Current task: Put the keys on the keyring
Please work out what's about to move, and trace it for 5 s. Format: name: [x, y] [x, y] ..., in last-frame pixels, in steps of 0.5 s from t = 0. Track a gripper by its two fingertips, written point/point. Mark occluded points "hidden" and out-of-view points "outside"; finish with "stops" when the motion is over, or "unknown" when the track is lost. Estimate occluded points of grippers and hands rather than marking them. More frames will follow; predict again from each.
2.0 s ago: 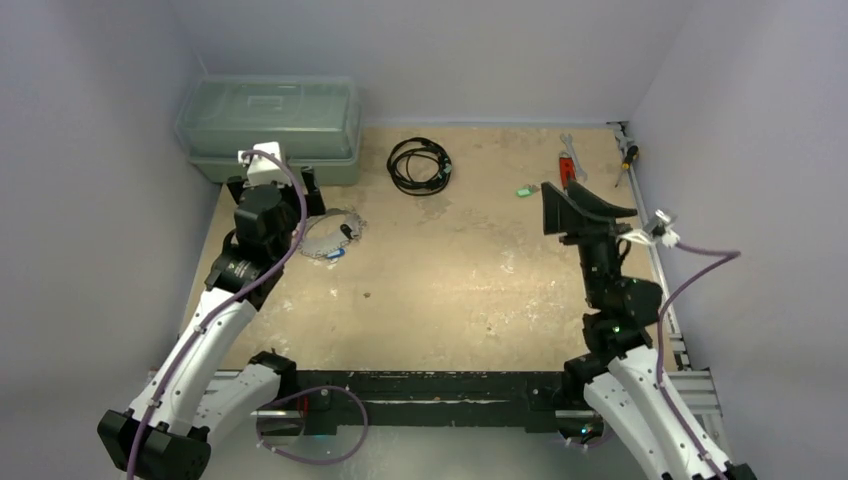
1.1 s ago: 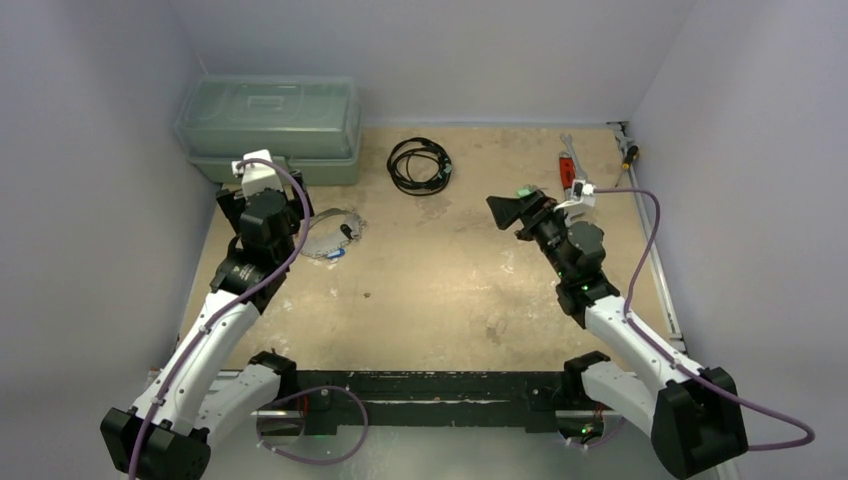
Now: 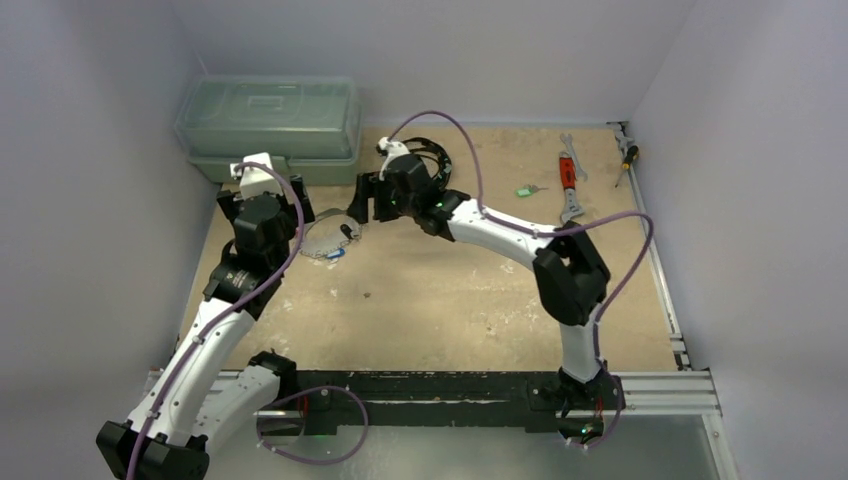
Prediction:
large flat metal keyring: [327, 233] [327, 233] [327, 233] [330, 237] [342, 245] [371, 249] [418, 246] [435, 249] [438, 249] [436, 251] [421, 257]
key with blue tag: [334, 255] [334, 255] [334, 255] [335, 257] [340, 267] [349, 271] [381, 265] [392, 264] [394, 264] [393, 266] [388, 278]
key with red tag: hidden hidden hidden hidden [307, 238] [334, 237] [382, 229] [396, 228] hidden hidden hidden
key with black tag: [347, 232] [347, 232] [347, 232] hidden hidden [395, 263] [441, 264] [453, 265] [455, 264] [454, 263] [444, 268]
robot's left gripper: [249, 202]/[295, 192] [248, 202]/[294, 192] [249, 202]/[294, 192] [249, 202]/[294, 192] [249, 202]/[294, 192] [250, 201]/[295, 192] [252, 201]/[297, 192] [271, 199]/[313, 195] stops
robot's right gripper: [350, 211]/[375, 206] [316, 216]/[330, 213] [318, 222]/[329, 221] [328, 231]/[341, 229] [348, 243]/[362, 238] [389, 242]/[403, 238] [434, 242]/[451, 239] [427, 247]/[447, 243] [404, 237]/[433, 230] [392, 243]/[422, 234] [379, 261]/[404, 250]

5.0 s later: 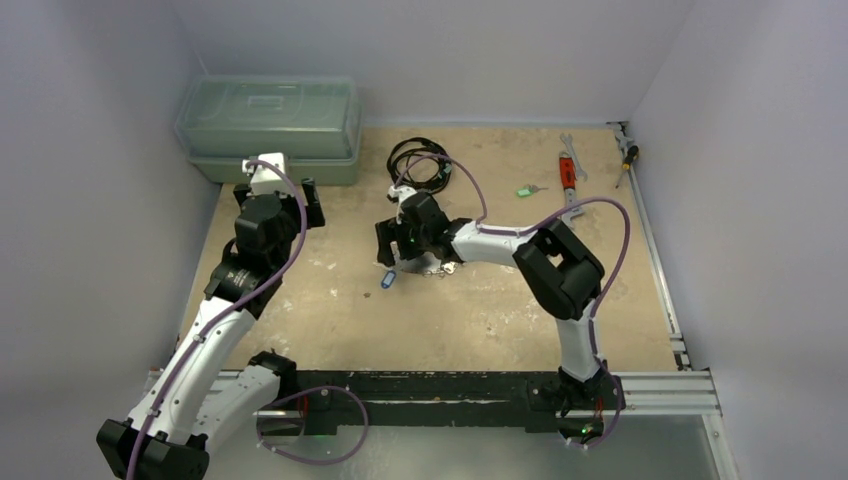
large flat metal keyring: [421, 257] [419, 285] [425, 282] stops
key with blue tag: [388, 278] [396, 315] [405, 322] stops
robot's left gripper: [271, 198]/[313, 195] [272, 198]/[314, 195] [273, 198]/[314, 195] [291, 198]/[329, 199] [364, 223]/[390, 229] [419, 242]/[433, 247] [441, 244]/[449, 247] [436, 244]/[444, 246] [438, 248]/[444, 250] [442, 248]/[443, 249] [445, 250]/[446, 251]
robot's right gripper: [379, 260]/[404, 249] [386, 296]/[409, 280] [400, 273]/[428, 259] [423, 250]/[454, 243] [454, 230]/[488, 229] [465, 220]/[500, 221] [464, 226]/[499, 226] stops

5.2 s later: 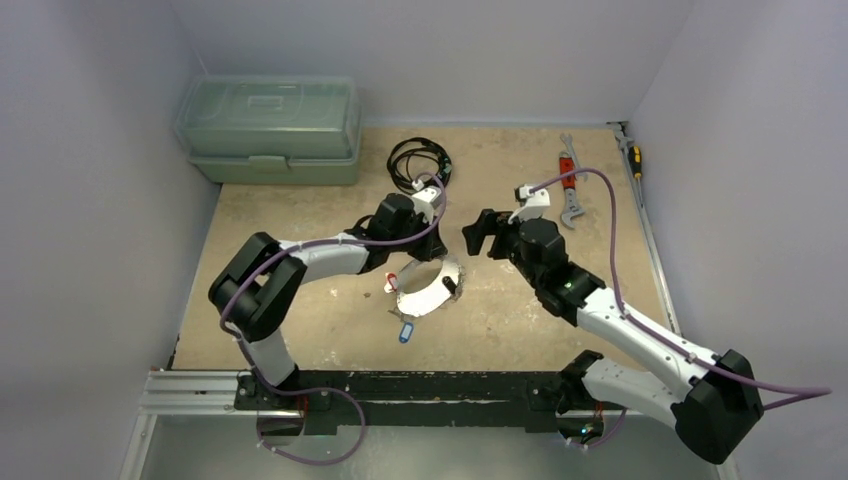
large flat metal keyring: [427, 285] [429, 277] [428, 281] [425, 285] [422, 295] [420, 305] [419, 309] [422, 309] stops
key with blue tag: [404, 329] [416, 316] [435, 312] [434, 309] [426, 313] [419, 323] [419, 337] [424, 331] [425, 328] [419, 333] [418, 333]
key with red tag: [391, 282] [394, 284] [403, 293] [405, 292] [401, 299] [398, 311] [397, 319] [401, 313] [406, 306] [416, 306] [427, 305]
key with black tag: [450, 285] [453, 292] [451, 302] [444, 308] [442, 316] [440, 325] [438, 335] [442, 334] [440, 336] [425, 340] [417, 341]
robot's left gripper: [445, 249]/[446, 250] [439, 248]/[440, 249] [429, 255]/[430, 256] [418, 263]/[418, 264] [415, 273]/[415, 274] [412, 283]/[412, 285] [412, 283]/[412, 284] [418, 282]/[418, 284] [420, 281]/[420, 283] [424, 279]/[423, 281] [419, 266]/[417, 295]
robot's right gripper: [465, 228]/[498, 225] [466, 233]/[495, 222] [463, 247]/[484, 226] [452, 272]/[461, 246] [446, 284]/[447, 263] [442, 289]/[440, 275] [437, 284]/[436, 277] [432, 290]/[430, 280] [429, 291]/[427, 282] [426, 288]/[425, 283] [424, 282]/[424, 282]

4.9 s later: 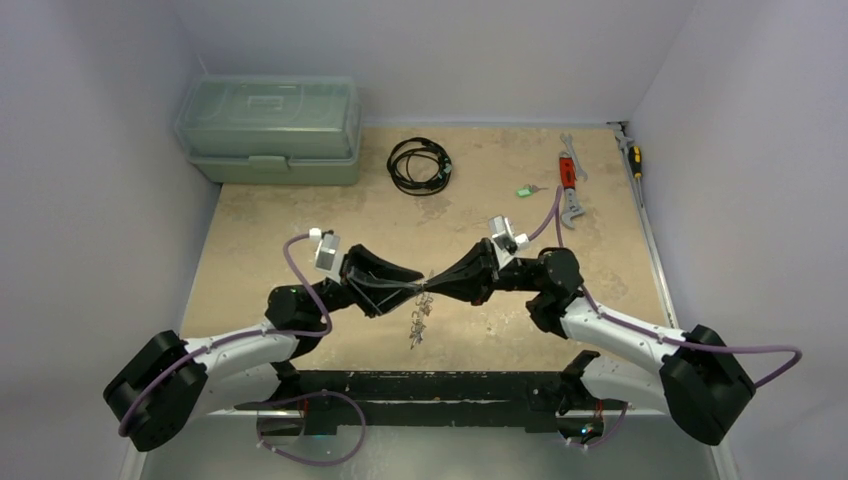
large flat metal keyring: [423, 304] [427, 288] [433, 266] [437, 265] [434, 262] [440, 267] [439, 271] [434, 274] [432, 273] [439, 274] [439, 269]
key with blue tag: [415, 334] [426, 320] [434, 300] [441, 292] [448, 290] [512, 346] [519, 359] stops
key with red tag: [425, 306] [432, 296] [440, 283] [439, 272] hidden [475, 273] [474, 274] hidden hidden hidden hidden
key with black tag: [413, 342] [427, 326] [438, 304] [438, 297] [426, 291] [427, 300] [423, 301] [417, 299] stops
robot's left gripper: [422, 273]/[421, 287] [402, 244]/[413, 277] [415, 254]/[433, 278] [428, 249]/[452, 275] [431, 256]/[435, 259] stops
robot's right gripper: [425, 285]/[425, 285] [430, 258]/[430, 258] [434, 244]/[434, 244] [434, 239]/[434, 239] [432, 240]/[432, 240] [436, 241]/[436, 241] [438, 246]/[438, 246] [432, 245]/[432, 245] [437, 246]/[437, 246] [432, 242]/[432, 242] [430, 244]/[430, 244]

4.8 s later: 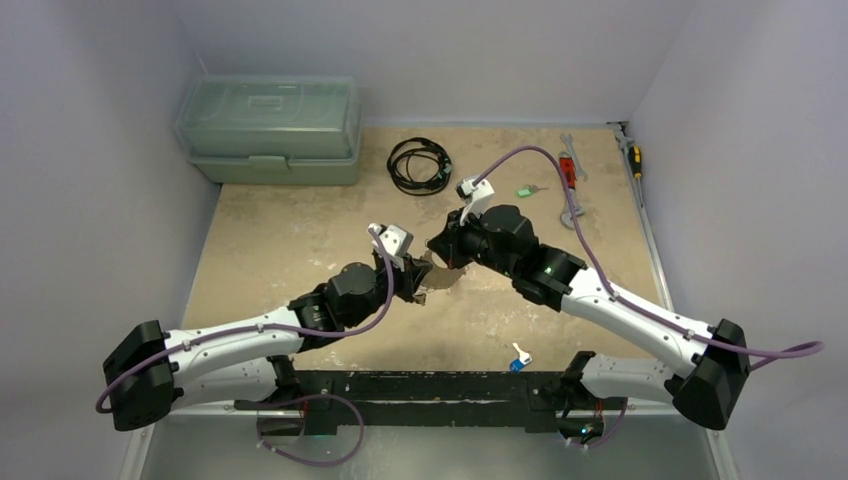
large flat metal keyring: [441, 272] [435, 263] [439, 265] [443, 280] [440, 293] [439, 303] [434, 303] [433, 305] [436, 310] [440, 313] [450, 321]
key with red tag: hidden hidden hidden [458, 279] [445, 288] [435, 299] [439, 298] [442, 299] [444, 305] [449, 308] [457, 315]
key with black tag: [419, 298] [416, 286] [423, 290] [429, 300] [437, 317] [441, 327] [429, 327] [424, 329] [429, 337] [434, 336] [441, 348]
robot's left gripper: [427, 260]/[429, 261] [425, 253]/[427, 254] [428, 258]/[431, 260] [415, 251]/[431, 271] [427, 268]/[434, 284] [430, 269]/[435, 281] [431, 272]/[435, 281] [433, 275]/[436, 281] [433, 276]/[436, 286] [444, 284]/[446, 290] [452, 297]/[453, 301]
robot's right gripper: [429, 243]/[429, 243] [439, 242]/[439, 242] [444, 246]/[444, 246] [452, 257]/[452, 257] [445, 269]/[445, 269] [442, 278]/[442, 278] [440, 281]/[440, 281] [439, 284]/[439, 284] [439, 288]/[439, 288] [446, 291]/[446, 291] [453, 299]/[453, 299]

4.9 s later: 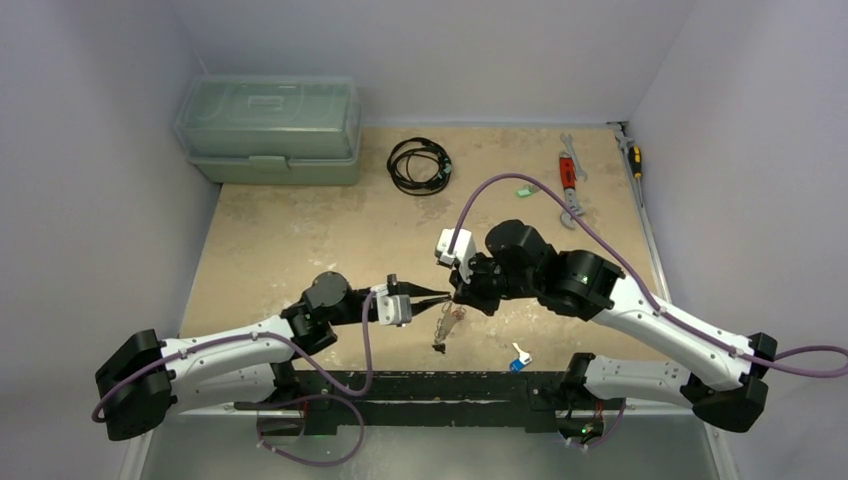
large flat metal keyring: [449, 320] [455, 327] [460, 329] [453, 321] [437, 314] [422, 313] [415, 315] [414, 316] [412, 315] [410, 311] [417, 305]
key with red tag: [457, 314] [458, 317] [457, 321] [448, 322] [433, 318] [417, 317] [409, 318] [406, 319] [404, 323] [405, 327] [415, 319]
key with black tag: [439, 347] [449, 351] [462, 353] [460, 349] [443, 346] [433, 347] [424, 350] [423, 350] [426, 348] [426, 346] [430, 339]
robot's left gripper: [452, 295]/[452, 299] [457, 300]/[457, 305] [461, 310]/[461, 312] [455, 311]/[455, 313] [438, 304]/[438, 306] [418, 298]/[419, 300] [413, 299]/[414, 302] [413, 301]/[413, 303] [414, 301]/[414, 304] [415, 300]/[416, 302] [415, 293]/[419, 311]
robot's right gripper: [452, 297]/[452, 297] [456, 303]/[456, 303] [458, 307]/[458, 307] [439, 295]/[450, 265] [442, 290]/[452, 263] [431, 309]/[432, 289] [420, 306]/[421, 290] [415, 302]/[416, 293] [415, 305]/[415, 297] stops

